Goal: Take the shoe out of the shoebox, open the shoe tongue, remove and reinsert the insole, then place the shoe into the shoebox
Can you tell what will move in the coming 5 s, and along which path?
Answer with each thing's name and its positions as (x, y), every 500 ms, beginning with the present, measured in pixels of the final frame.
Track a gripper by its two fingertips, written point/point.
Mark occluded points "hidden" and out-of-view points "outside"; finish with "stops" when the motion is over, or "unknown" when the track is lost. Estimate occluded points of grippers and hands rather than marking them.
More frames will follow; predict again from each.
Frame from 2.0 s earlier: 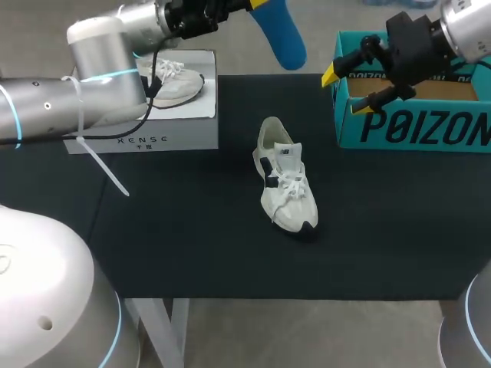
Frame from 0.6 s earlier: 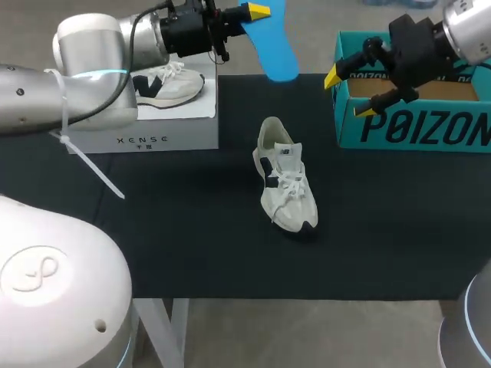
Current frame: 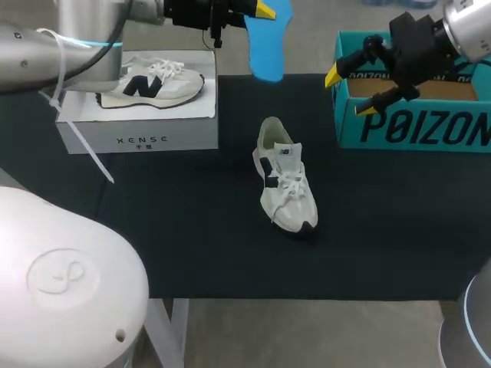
blue and black insole: (268, 27) (281, 44) (293, 62) (298, 74) (296, 82) (299, 88) (303, 90) (303, 91) (302, 90) (299, 86) (295, 79)
robot's left gripper: (273, 21)/(274, 19) (278, 34)/(278, 32) (297, 50)/(297, 48) (303, 62)/(303, 60) (297, 71)/(297, 69) (305, 78)/(305, 76) (306, 76)/(306, 74) (307, 76)/(307, 74) (306, 75)/(306, 73) (303, 71)/(303, 69) (296, 63)/(296, 61)
robot's right gripper: (326, 85)/(353, 109) (322, 85)/(352, 103) (304, 48)/(343, 56) (284, 40)/(326, 44) (286, 40)/(330, 39) (281, 35)/(328, 34) (283, 42)/(330, 42) (286, 41)/(333, 41) (286, 43)/(333, 43) (286, 39)/(332, 44) (303, 55)/(347, 67)

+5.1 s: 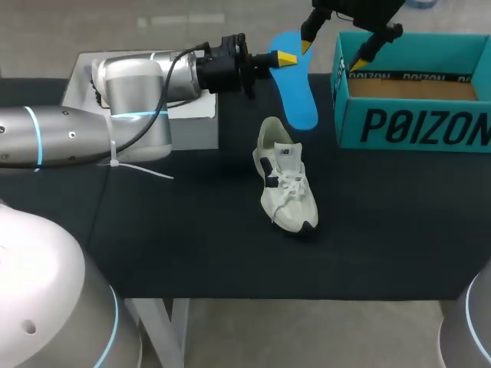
blue and black insole: (294, 78) (293, 74) (291, 64) (291, 42) (291, 33) (288, 26) (287, 27) (287, 34) (288, 35) (289, 29) (292, 36)
robot's left gripper: (296, 63)/(296, 61) (299, 62)/(299, 60) (297, 59)/(297, 59) (297, 44)/(298, 45) (295, 33)/(295, 35) (293, 34)/(293, 37) (287, 26)/(287, 28) (292, 45)/(292, 47) (293, 34)/(293, 36) (296, 38)/(296, 40) (295, 47)/(295, 49)
robot's right gripper: (303, 53)/(345, 67) (312, 56)/(347, 78) (317, 60)/(347, 85) (322, 66)/(351, 92) (321, 69)/(349, 96) (322, 70)/(349, 98) (321, 69)/(347, 97) (327, 51)/(342, 84) (317, 46)/(330, 78) (315, 40)/(325, 72) (308, 48)/(311, 63)

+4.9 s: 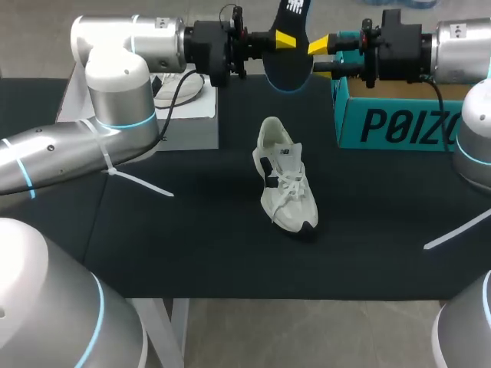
blue and black insole: (291, 35) (295, 37) (295, 38) (300, 36) (294, 33) (295, 27) (298, 29) (292, 41) (285, 56) (279, 68) (280, 65)
robot's left gripper: (295, 46)/(295, 48) (300, 46)/(300, 48) (301, 46)/(301, 49) (284, 25)/(282, 52) (255, 24)/(248, 57) (226, 24)/(224, 59) stops
robot's right gripper: (309, 50)/(312, 66) (300, 50)/(303, 60) (300, 57)/(301, 59) (304, 56)/(304, 57) (300, 57)/(300, 57) (301, 51)/(301, 51) (304, 55)/(305, 55) (302, 61)/(302, 61) (285, 86)/(284, 86) (285, 90)/(285, 90) (288, 90)/(288, 90)

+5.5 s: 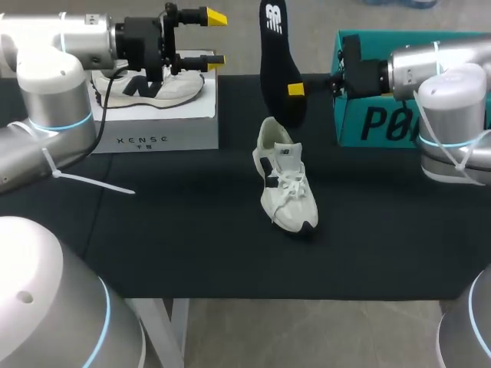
blue and black insole: (280, 62) (273, 77) (268, 85) (270, 96) (270, 107) (273, 116) (276, 122) (279, 124) (276, 122) (274, 129) (277, 134)
robot's right gripper: (289, 90)/(289, 89) (282, 101)/(283, 101) (276, 109)/(276, 109) (276, 120)/(277, 119) (275, 131)/(276, 130) (280, 142)/(280, 141) (281, 147)/(282, 147) (278, 141)/(283, 139) (280, 133)/(284, 131) (280, 138)/(281, 138) (280, 144)/(284, 142)

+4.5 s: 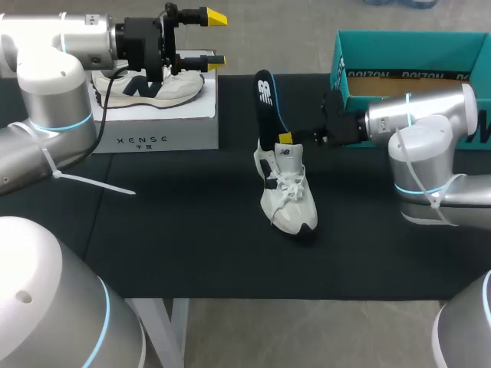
blue and black insole: (274, 129) (277, 134) (275, 133) (276, 139) (276, 146) (276, 153) (280, 163) (282, 166) (283, 176) (285, 183) (285, 182)
robot's right gripper: (280, 138)/(281, 138) (280, 144)/(284, 142) (277, 127)/(279, 126) (276, 145)/(276, 145) (278, 137)/(280, 136) (277, 128)/(277, 128) (283, 149)/(283, 149) (281, 136)/(286, 134) (278, 139)/(279, 139) (281, 154)/(282, 154) (279, 135)/(279, 135)

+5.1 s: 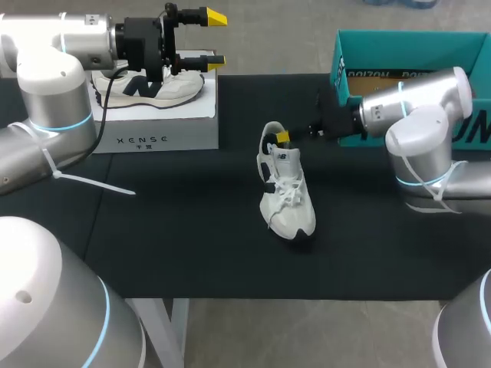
robot's right gripper: (278, 137)/(278, 137) (279, 148)/(281, 148) (276, 136)/(291, 133) (277, 140)/(280, 139) (278, 128)/(278, 128) (279, 131)/(279, 131) (283, 138)/(283, 138) (278, 141)/(278, 141) (279, 146)/(280, 146) (286, 140)/(286, 140) (284, 149)/(284, 149)

